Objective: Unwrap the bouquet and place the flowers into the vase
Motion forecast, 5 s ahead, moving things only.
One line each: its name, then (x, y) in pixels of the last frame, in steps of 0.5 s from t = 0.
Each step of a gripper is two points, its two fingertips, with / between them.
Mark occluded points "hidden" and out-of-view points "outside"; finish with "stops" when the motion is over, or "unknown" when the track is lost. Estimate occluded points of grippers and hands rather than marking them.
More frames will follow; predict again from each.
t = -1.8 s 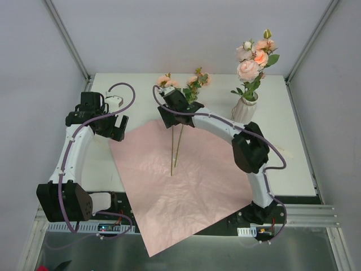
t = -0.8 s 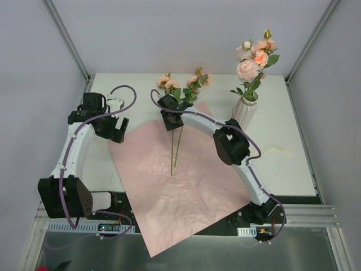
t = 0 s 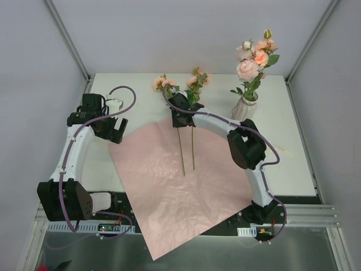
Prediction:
peach rose stem with bud: (172, 116) (188, 133) (195, 141) (194, 141) (194, 141) (194, 141) (194, 141) (194, 141) (189, 116) (204, 43) (308, 21)
robot's right gripper: (177, 125)/(177, 125) (189, 133)/(189, 133) (198, 146)/(205, 144) (197, 138)/(205, 136) (196, 141)/(202, 139) (193, 131)/(200, 129) (194, 139)/(200, 137) (195, 140)/(199, 139) (195, 133)/(195, 133) (200, 56)/(200, 55) (307, 19)/(307, 19)

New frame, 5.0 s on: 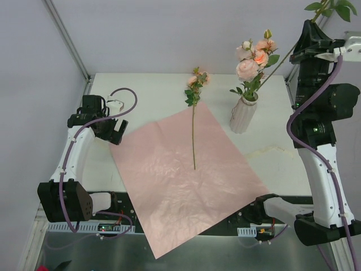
peach rose stem with bud: (316, 20) (309, 29) (300, 34) (278, 47) (281, 49) (291, 57) (298, 61) (297, 56) stops
robot's right gripper: (310, 19)/(310, 19) (307, 29)/(307, 29) (293, 40)/(293, 40) (265, 64)/(274, 66) (265, 68)/(287, 71) (260, 74)/(279, 78) (220, 80)/(240, 74) (178, 119)/(192, 112) (189, 121)/(199, 118) (190, 121)/(196, 120) (191, 121)/(195, 120)

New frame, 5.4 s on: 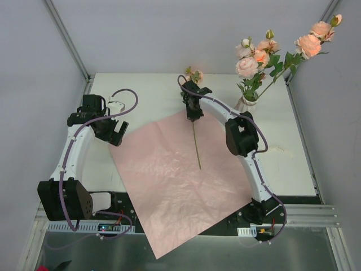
leafy peach rose stem: (193, 111) (196, 116) (199, 132) (201, 143) (201, 143) (199, 131) (203, 65) (281, 20) (293, 25) (296, 29) (278, 48)
robot's right gripper: (194, 120)/(194, 120) (194, 109)/(194, 109) (205, 149)/(205, 149) (196, 144)/(203, 141) (199, 143)/(203, 141) (198, 139)/(198, 139) (195, 75)/(195, 75) (277, 30)/(277, 30) (290, 34)/(291, 34) (290, 35)/(290, 35) (261, 54)/(278, 54)

